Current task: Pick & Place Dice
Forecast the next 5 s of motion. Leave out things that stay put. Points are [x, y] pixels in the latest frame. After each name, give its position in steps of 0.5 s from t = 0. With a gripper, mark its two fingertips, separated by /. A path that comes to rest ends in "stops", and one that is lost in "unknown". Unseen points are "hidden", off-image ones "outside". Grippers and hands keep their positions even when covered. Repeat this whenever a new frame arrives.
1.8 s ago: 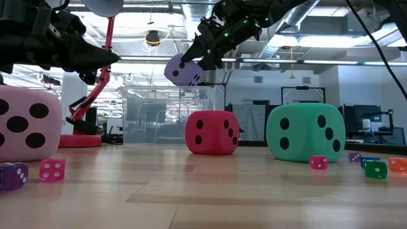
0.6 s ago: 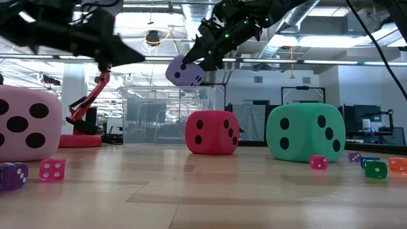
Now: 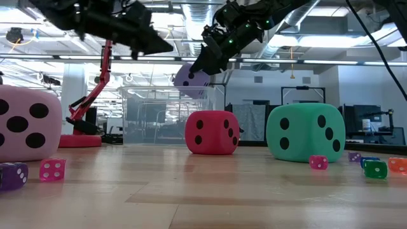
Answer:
lavender foam die: [192, 81] [193, 81] [193, 81] [190, 97] [187, 121] [187, 132] stops
robot's left gripper: [176, 48]/[176, 48] [196, 52]/[196, 52] [196, 61]/[196, 61] [192, 66]/[192, 66] [185, 58]/[185, 58] [162, 55]/[162, 55] [142, 52]/[142, 52] stops
robot's right gripper: [190, 70]/[197, 76] [190, 71]/[197, 77] [187, 69]/[193, 74] [185, 65]/[190, 69] [184, 64]/[190, 67] [197, 58]/[201, 63] [218, 50]/[221, 59] [245, 46]/[249, 60] [239, 42]/[244, 58] stops

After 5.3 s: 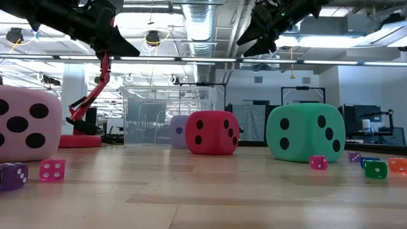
lavender foam die: [187, 132] [187, 132] [187, 132] [187, 132] [187, 132] [188, 132] [193, 131] [200, 131] [205, 130] [223, 130] [233, 129]
clear plastic bin: [168, 116] [168, 116] [168, 116] [168, 116] [168, 116] [169, 116] [174, 115] [181, 112] [185, 113] [202, 114] [211, 113]
robot's right gripper: [236, 44]/[243, 55] [228, 32]/[236, 46] [224, 27]/[236, 41] [217, 68]/[233, 74] [208, 93]/[224, 98] [208, 97]/[221, 101] [210, 100]/[219, 103] [212, 101]/[216, 102] [214, 101]/[216, 102] [235, 103]/[238, 103] [258, 95]/[261, 95]

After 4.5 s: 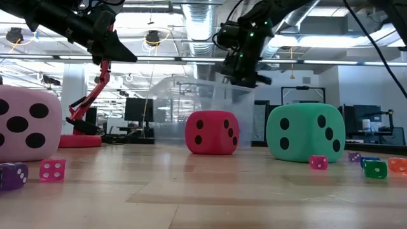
lavender foam die: [223, 130] [233, 129] [244, 128] [250, 129] [249, 133] stops
clear plastic bin: [202, 114] [211, 113] [220, 113] [226, 113] stops
robot's right gripper: [235, 103]/[238, 103] [258, 95]/[261, 95] [262, 94]/[265, 93] [261, 94]/[267, 94] [251, 84]/[263, 84] [213, 80]/[215, 81] [195, 93]/[195, 93] [185, 98]/[185, 98] [191, 100]/[191, 100] [197, 66]/[197, 66] [200, 68]/[200, 68]

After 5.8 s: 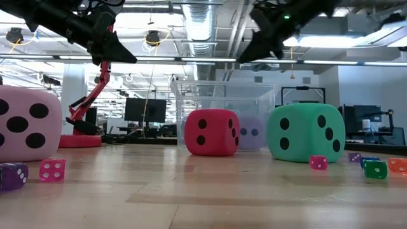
lavender foam die: [247, 132] [247, 132] [247, 132] [240, 132] [233, 132] stops
clear plastic bin: [225, 116] [225, 116] [225, 116] [218, 115] [212, 115] stops
robot's left gripper: [137, 61]/[137, 61] [137, 60]/[137, 60] [138, 59]/[138, 59] [138, 59]/[138, 59] [138, 59]/[138, 59] [138, 60]/[138, 60] [138, 60]/[138, 60] [136, 63]/[136, 63] [149, 74]/[149, 74] [154, 98]/[154, 98] [163, 104]/[163, 104]
robot's right gripper: [239, 62]/[239, 62] [264, 52]/[264, 52] [266, 60]/[266, 60] [236, 73]/[236, 73] [222, 86]/[222, 86] [223, 71]/[223, 71] [195, 89]/[195, 89] [204, 61]/[204, 61] [247, 69]/[247, 69] [246, 87]/[246, 87] [249, 91]/[249, 91]

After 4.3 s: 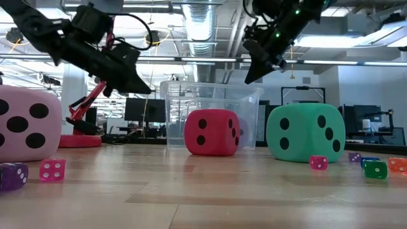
clear plastic bin: [212, 116] [213, 116] [214, 116] [218, 117] stops
robot's left gripper: [152, 92]/[152, 92] [159, 103]/[159, 103] [165, 102]/[165, 102] [163, 102]/[163, 102] [164, 101]/[164, 101] [176, 74]/[176, 74] [189, 82]/[189, 82] [187, 90]/[187, 90] [186, 94]/[186, 94] stops
robot's right gripper: [245, 83]/[245, 83] [245, 88]/[245, 88] [253, 94]/[253, 94] [253, 94]/[253, 94] [236, 80]/[236, 80] [235, 79]/[235, 79] [235, 73]/[235, 73] [237, 63]/[237, 63] [238, 63]/[238, 63] [238, 63]/[238, 63] [262, 86]/[262, 86]

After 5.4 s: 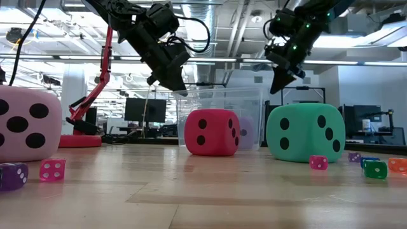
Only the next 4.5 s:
robot's left gripper: [187, 95]/[187, 95] [187, 95]/[187, 95] [188, 94]/[188, 94] [189, 94]/[189, 94] [188, 71]/[188, 71] [196, 59]/[196, 59] [198, 53]/[198, 53] [200, 50]/[200, 50] [207, 36]/[207, 36] [226, 30]/[226, 30]
robot's right gripper: [270, 94]/[270, 94] [265, 114]/[265, 114] [262, 102]/[262, 102] [258, 100]/[258, 100] [263, 72]/[263, 72] [269, 59]/[269, 59] [274, 51]/[274, 51] [296, 55]/[296, 55] [310, 50]/[310, 50] [312, 45]/[312, 45]

